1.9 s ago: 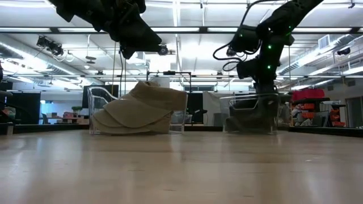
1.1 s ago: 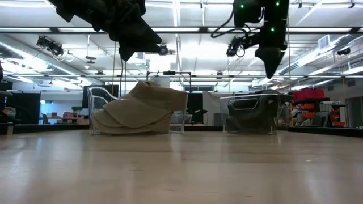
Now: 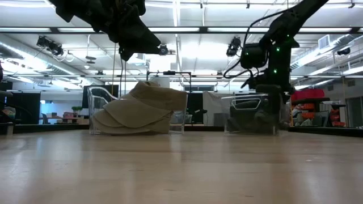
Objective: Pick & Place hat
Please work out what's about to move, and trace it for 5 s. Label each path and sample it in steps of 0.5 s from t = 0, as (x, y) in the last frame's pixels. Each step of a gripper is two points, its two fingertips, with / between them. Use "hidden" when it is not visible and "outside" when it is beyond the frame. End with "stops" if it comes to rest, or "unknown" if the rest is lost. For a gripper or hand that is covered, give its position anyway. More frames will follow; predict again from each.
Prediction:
dark green cap: hidden hidden hidden hidden hidden hidden (9, 129) (30, 117) (88, 98) (122, 91) (130, 81)
robot's left gripper: (159, 51)/(159, 44) (158, 51)/(159, 42) (117, 15)/outside outside outside outside outside outside (106, 66)/(106, 66) (124, 59)/(124, 59) (126, 61)/(126, 61)
robot's right gripper: (275, 118)/(275, 118) (271, 99)/(272, 99) (227, 60)/(227, 62) (206, 30)/(205, 33) (200, 48)/(198, 50) (181, 36)/(180, 37) (180, 27)/(174, 33) outside/(155, 11) (118, 25)/(121, 36) (140, 83)/(145, 79) (144, 85)/(145, 85)

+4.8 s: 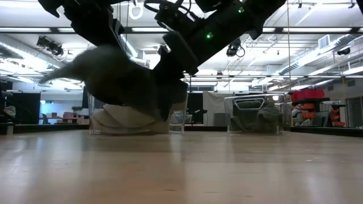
dark green cap: (122, 81) (145, 82) (212, 40) (231, 58) (243, 85) (251, 104) (251, 103) (250, 105) stops
clear plastic bin: (255, 114) (255, 114) (255, 114) (253, 114) (250, 114) stops
stack of dark green caps: (256, 116) (256, 116) (256, 116) (254, 117) (251, 118) (250, 118) stops
robot's left gripper: (125, 60)/(125, 60) (128, 62)/(125, 59) (129, 62)/(126, 58) (130, 61)/(127, 57) stops
robot's right gripper: (144, 85)/(145, 85) (165, 89)/(165, 89) (229, 31)/(229, 31) (263, 52)/(264, 52) (272, 95)/(273, 94) (268, 99)/(274, 97) (262, 75)/(269, 75) (282, 89)/(283, 89) (255, 94)/(255, 94) (262, 118)/(262, 118) (256, 74)/(257, 74)

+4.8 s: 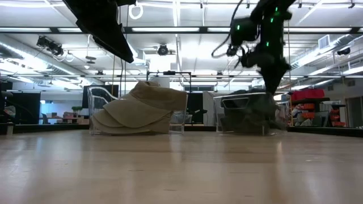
dark green cap: (250, 107) (251, 108) (253, 110) (258, 109) stops
clear plastic bin: (246, 114) (248, 114) (251, 114) (255, 114) stops
stack of dark green caps: (248, 120) (250, 120) (252, 120) (256, 120) stops
robot's left gripper: (132, 61)/(131, 56) (132, 61)/(131, 56) (132, 61)/(131, 56) (132, 42)/(133, 37) (102, 23)/(103, 17) (88, 55)/(88, 50) (86, 38)/(83, 31) (91, 48)/(85, 41) (90, 48)/(83, 41) (90, 47)/(83, 39) (90, 46)/(83, 38)
robot's right gripper: (271, 97)/(271, 97) (228, 69)/(228, 69) (243, 110)/(243, 110) (238, 73)/(238, 73) (248, 18)/(248, 18) (262, 36)/(262, 36) (272, 34)/(271, 35) (275, 41)/(275, 41) (276, 60)/(276, 60) (276, 68)/(276, 68) (278, 53)/(278, 53)

